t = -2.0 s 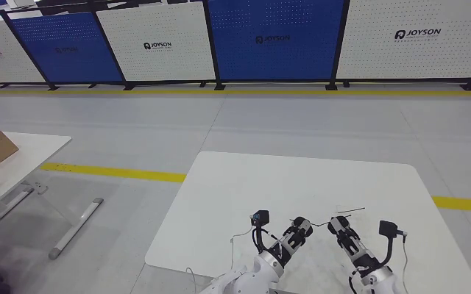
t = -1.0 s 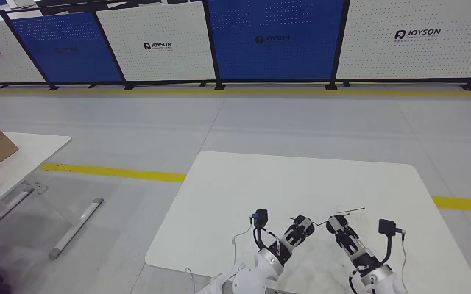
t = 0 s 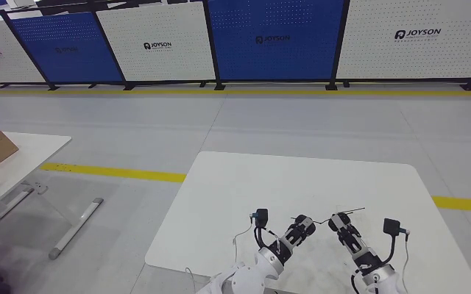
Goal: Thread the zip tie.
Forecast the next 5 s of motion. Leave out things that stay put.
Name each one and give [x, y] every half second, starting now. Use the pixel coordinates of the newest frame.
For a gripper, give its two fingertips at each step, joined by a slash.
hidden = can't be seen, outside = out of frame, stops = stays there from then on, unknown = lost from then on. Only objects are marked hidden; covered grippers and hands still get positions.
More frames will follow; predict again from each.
robot's left gripper: [311, 217]/[311, 216] [311, 216]/[311, 216] [312, 217]/[312, 216] [312, 219]/[315, 216] [314, 219]/[314, 218] [318, 221]/[318, 220] [317, 221]/[319, 220] [302, 228]/[320, 215] [300, 227]/[319, 215] [300, 227]/[319, 215] [294, 221]/[317, 212]

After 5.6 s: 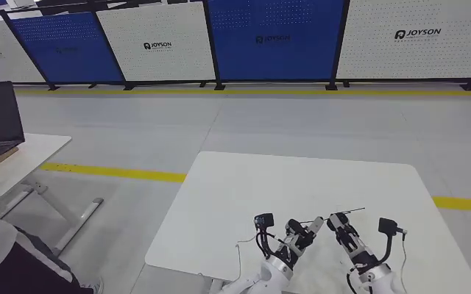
black zip tie: [311, 222] [306, 223] [308, 223] [309, 223] [308, 222] [308, 222] [304, 217] [301, 213] [300, 212] [302, 213] [305, 216]
black zip tie: [334, 217] [332, 218] [334, 217] [334, 217] [332, 217] [331, 215] [327, 211] [324, 208] [322, 206] [326, 208] [330, 212]
robot's left gripper: [297, 222]/[323, 218] [309, 217]/[318, 215] [313, 217]/[316, 217] [308, 219]/[321, 218] [316, 218]/[316, 218] [313, 217]/[314, 217] [310, 211]/[310, 210] [305, 207]/[305, 206] [305, 207]/[306, 207] [309, 209]/[309, 209] [312, 212]/[312, 212]
robot's right gripper: [330, 214]/[330, 214] [328, 214]/[328, 214] [330, 214]/[330, 214] [330, 214]/[330, 214] [327, 215]/[327, 215] [325, 212]/[332, 214] [336, 216]/[348, 220] [331, 219]/[350, 220] [323, 225]/[351, 220] [321, 228]/[353, 220] [311, 232]/[343, 222]

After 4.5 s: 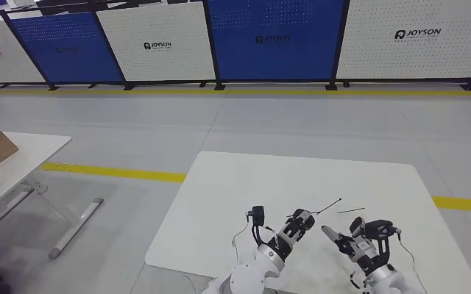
black zip tie: [302, 213] [305, 216] [305, 216] [309, 218] stops
black zip tie: [326, 208] [330, 212] [330, 212] [333, 214] [336, 215] [334, 217] [332, 216] [331, 217] [332, 217] stops
robot's left gripper: [309, 209]/[309, 209] [312, 212]/[312, 212] [312, 213]/[312, 212] [315, 214]/[316, 214] stops
robot's right gripper: [321, 228]/[353, 220] [311, 232]/[343, 222] [315, 229]/[346, 220] [314, 226]/[340, 219] [314, 222]/[333, 217] [316, 221]/[329, 217] [317, 221]/[326, 218] [317, 221]/[324, 218] [321, 220]/[321, 220] [320, 220]/[321, 220] [317, 222]/[324, 219]

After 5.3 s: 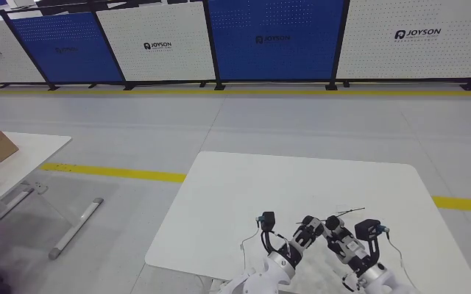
black zip tie: [312, 220] [313, 222] [314, 222] [315, 222] [318, 224] [317, 223] [312, 220] [295, 211] [290, 207] [294, 208] [300, 209]
black zip tie: [336, 217] [338, 219] [332, 219] [330, 220] [330, 223] [329, 223] [323, 219] [304, 211] [298, 208] [303, 212] [308, 217]
robot's left gripper: [319, 217]/[319, 217] [320, 219]/[320, 218] [321, 219]/[321, 219] [322, 218]/[322, 218] [328, 220]/[328, 220] [331, 222]/[331, 222] [319, 212]/[319, 212] [292, 200]/[292, 200] [293, 201]/[293, 201] [301, 203]/[301, 203] [303, 203]/[304, 202]
robot's right gripper: [315, 223]/[327, 218] [317, 221]/[327, 217] [322, 219]/[322, 219] [321, 220]/[321, 220] [320, 221]/[320, 221] [321, 221]/[321, 221] [322, 220]/[335, 215] [366, 217]/[386, 214] [374, 217]/[393, 216] [404, 210]/[412, 215] [404, 210]/[412, 215]

